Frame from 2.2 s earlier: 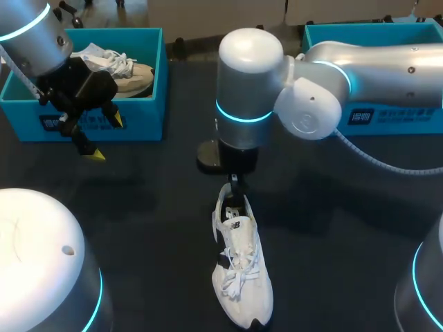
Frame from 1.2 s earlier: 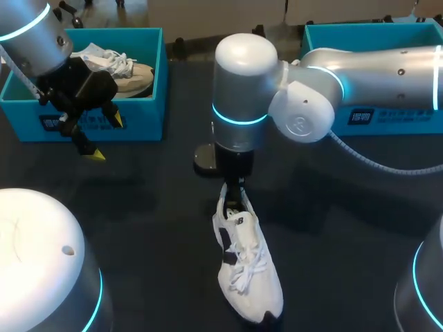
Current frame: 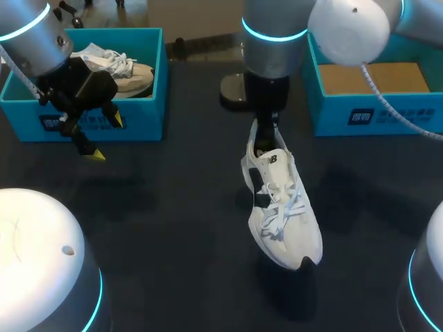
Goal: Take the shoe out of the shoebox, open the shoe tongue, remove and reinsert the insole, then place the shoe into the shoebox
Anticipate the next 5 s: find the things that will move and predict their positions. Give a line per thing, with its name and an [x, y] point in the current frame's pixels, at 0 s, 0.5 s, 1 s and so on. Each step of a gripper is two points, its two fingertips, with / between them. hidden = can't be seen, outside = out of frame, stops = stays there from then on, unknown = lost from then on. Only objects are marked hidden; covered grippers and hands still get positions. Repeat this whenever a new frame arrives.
white sneaker: [282, 197] [331, 152] [375, 99] [391, 72] [401, 60] [419, 46] [414, 49] [403, 51] [394, 43] [385, 36] [382, 36]
robot's right gripper: [262, 143]/[261, 137] [305, 97]/[303, 90] [357, 45]/[354, 39] [362, 29]/[361, 24] [381, 12]/[380, 7] [401, 8]/[400, 3] [416, 18]/[416, 14] [423, 23]/[427, 19] [438, 19]/outside [440, 21]/outside [440, 26]/outside

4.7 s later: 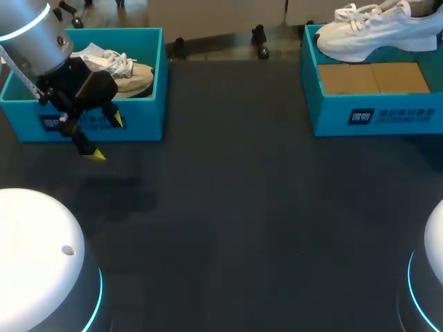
white sneaker: [381, 33] [382, 39] [387, 41] [389, 44] [391, 47] [388, 53] [390, 54] [390, 64] [389, 71] [388, 77] [387, 81]
robot's right gripper: [441, 22]/outside [439, 33]/outside outside outside outside [440, 50]/outside [442, 53]/outside [441, 63]/outside [440, 74]/outside [441, 75]/outside [438, 84]/outside

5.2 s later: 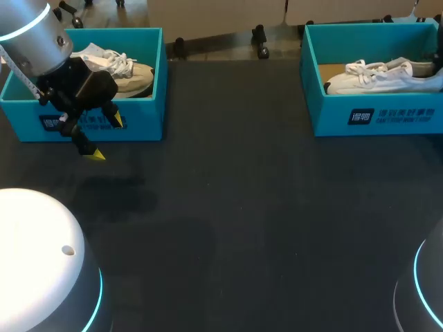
white sneaker: [387, 83] [385, 88] [383, 93] [382, 94] stops
robot's right gripper: [439, 84]/outside [433, 92]/[440, 91] [431, 96]/[437, 96] [428, 98]/[435, 97] [428, 102]/[434, 102] [423, 100]/[438, 100] [414, 94]/outside [418, 79]/outside [418, 67]/outside [412, 80]/outside [413, 91]/outside

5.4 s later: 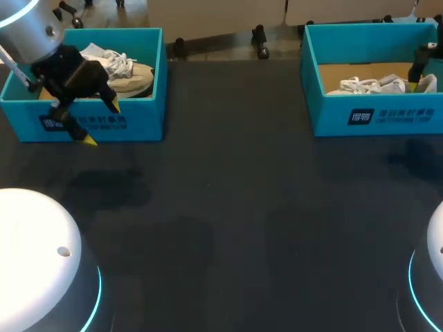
robot's left gripper: [114, 112]/[93, 141] [97, 61]/[67, 83] [88, 47]/[54, 63] [80, 44]/[47, 49] [75, 39]/[43, 39] [72, 41]/[39, 40] [69, 42]/[37, 38] [67, 45]/[35, 40] [67, 56]/[37, 52] [71, 63]/[41, 60] [69, 66]/[41, 63]

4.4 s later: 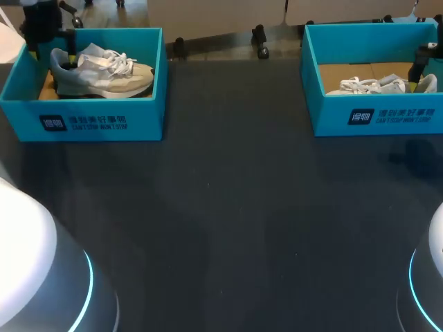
beige and white sneaker: [101, 73] [101, 73] [101, 73] [101, 73] [102, 73] [101, 70] [99, 65] [91, 49] [81, 28] [75, 14] [71, 17]
robot's left gripper: [70, 62]/[40, 59] [70, 65]/[42, 62] [69, 69]/[41, 67] [71, 74]/[45, 73] [63, 77]/[51, 76] [60, 76]/[54, 75] [55, 69]/[49, 69] [48, 53]/[42, 53] [32, 32]/[25, 31] [20, 14]/[12, 13] [16, 23]/[9, 23]

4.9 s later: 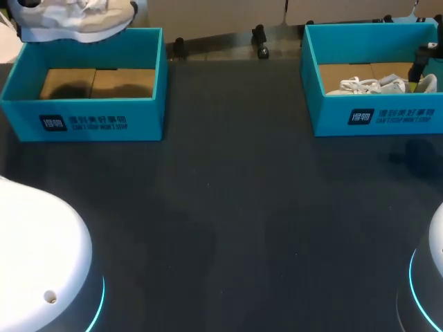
beige and white sneaker: [72, 15] [68, 22] [74, 48] [90, 90] [111, 125] [135, 148] [159, 172] [187, 191] [217, 207] [231, 214] [244, 221]
robot's left gripper: [17, 18]/[10, 18] [9, 27]/[1, 27] [8, 50]/outside [26, 104]/[17, 103] [29, 117]/[19, 116] [38, 131]/[29, 130] [80, 164]/[70, 164] [115, 192]/[105, 191] [146, 205]/[137, 205] [156, 208]/[147, 208] [176, 221]/[168, 221]

